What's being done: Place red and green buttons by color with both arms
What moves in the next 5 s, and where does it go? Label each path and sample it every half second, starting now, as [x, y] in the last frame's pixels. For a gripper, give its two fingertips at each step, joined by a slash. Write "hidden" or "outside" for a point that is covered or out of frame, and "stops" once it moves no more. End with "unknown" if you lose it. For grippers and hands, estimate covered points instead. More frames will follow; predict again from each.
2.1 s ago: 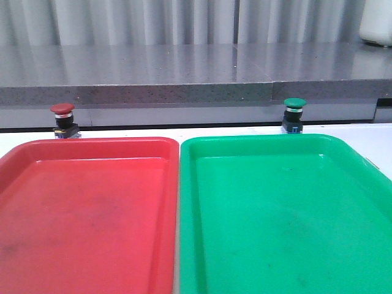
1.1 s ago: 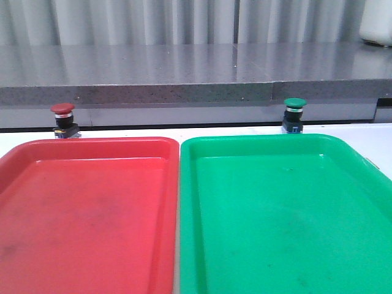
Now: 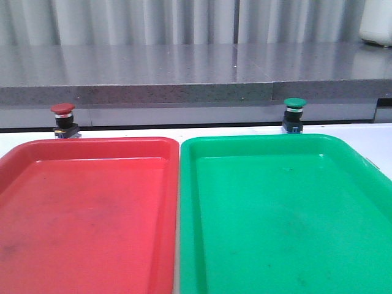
red push button: [65, 122] [65, 122] [65, 122] [65, 122] [65, 122] [65, 122] [65, 122] [63, 113] [57, 88] [55, 93] [61, 143]
robot's left gripper: outside outside outside outside [14, 74]/[61, 83] [53, 113]/[91, 119] [45, 119]/[82, 123] [56, 121]/[74, 123] [53, 103]/[70, 105] [45, 87]/[64, 88] [53, 144]/[74, 147]

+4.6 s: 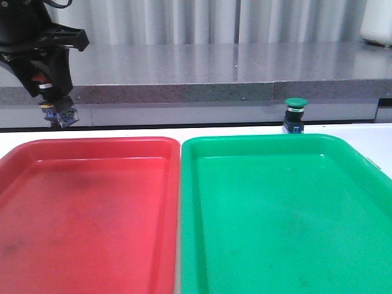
red push button: [55, 100] [64, 156] [64, 186] stops
robot's left gripper: [46, 94]/[66, 96] [59, 155]/[79, 159] [63, 183]/[83, 189] [55, 178]/[95, 189] [47, 95]/[93, 100] outside outside outside stops

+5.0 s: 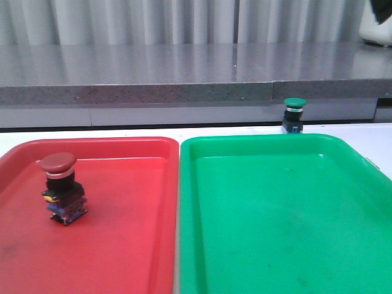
green push button: [294, 117] [294, 117] [294, 117] [294, 117] [296, 108] [299, 79] [298, 81] [303, 139] [299, 178] [298, 187] [298, 187]
robot's right gripper: [388, 9]/outside [308, 77]/[348, 75] [279, 109]/[313, 107] [274, 125]/[303, 124] [281, 119]/[299, 119] [286, 67]/[306, 66] [276, 75]/[299, 74] [283, 165]/[309, 165] [274, 184]/[300, 183] [265, 190]/[313, 189] [280, 112]/[333, 115]

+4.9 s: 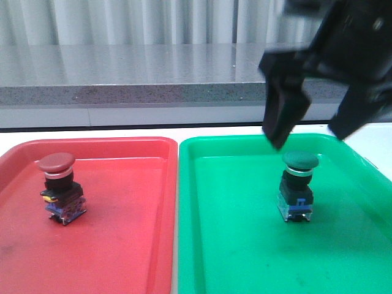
robot's right gripper: [273, 140]/[325, 141] [336, 56]/[340, 56] outside outside outside outside outside outside outside outside outside

